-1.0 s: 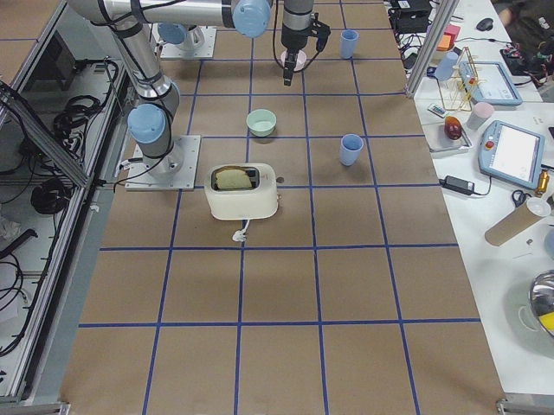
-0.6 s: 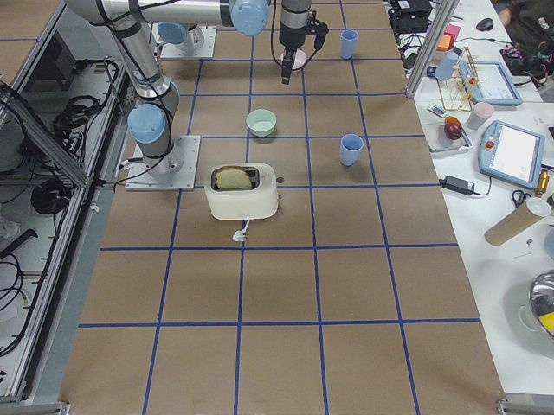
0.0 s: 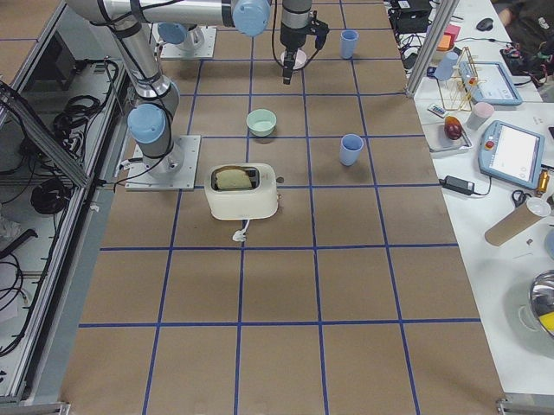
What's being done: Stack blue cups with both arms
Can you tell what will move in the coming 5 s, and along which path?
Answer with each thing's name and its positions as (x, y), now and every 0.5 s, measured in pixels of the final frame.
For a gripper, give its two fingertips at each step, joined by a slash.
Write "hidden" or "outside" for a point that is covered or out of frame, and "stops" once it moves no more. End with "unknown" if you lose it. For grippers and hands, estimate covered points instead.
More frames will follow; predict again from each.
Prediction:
blue cup: (351, 150) (351, 150) (351, 150) (351, 150) (351, 150) (349, 150) (349, 150) (348, 150) (347, 150) (345, 144) (344, 135)
blue cup: (348, 44) (348, 44) (348, 44) hidden hidden (348, 44) (347, 44) (347, 43) (346, 41) (333, 68) (327, 75)
robot's left gripper: outside outside (334, 1)/(334, 12) (358, 19)/(357, 31) (355, 32)/(355, 43) (356, 32)/(355, 42) (354, 32)/(353, 42) (351, 41)/(350, 45) (349, 40)/(349, 40) (340, 60)/(340, 61) (324, 78)/(324, 79)
robot's right gripper: (290, 66)/(287, 84) (291, 66)/(287, 84) (291, 67)/(287, 85) (305, 74)/(301, 92) (345, 99)/(345, 119) (358, 127)/(359, 147) (352, 139)/(352, 158) (350, 144)/(350, 163) (346, 153)/(346, 160) (346, 153)/(346, 154) (346, 144)/(346, 145)

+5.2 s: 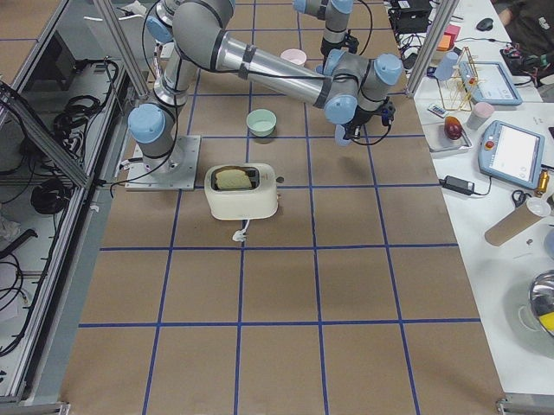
blue cup: (344, 131) (336, 106) (329, 82) (322, 60) (321, 62) (320, 64) (321, 69) (321, 73) stops
robot's left gripper: (324, 78)/(324, 79) (329, 70)/(330, 78) (325, 21)/(329, 33) outside/(306, 4) outside/(300, 1) outside/(303, 3) outside stops
robot's right gripper: (346, 139)/(346, 140) (343, 127)/(343, 128) (336, 93)/(336, 94) (322, 67)/(321, 68) (319, 64)/(318, 65) (319, 68)/(319, 68) (320, 69)/(320, 70) (320, 69)/(320, 71) (327, 63)/(324, 75) (331, 68)/(330, 85) (310, 69)/(308, 87)

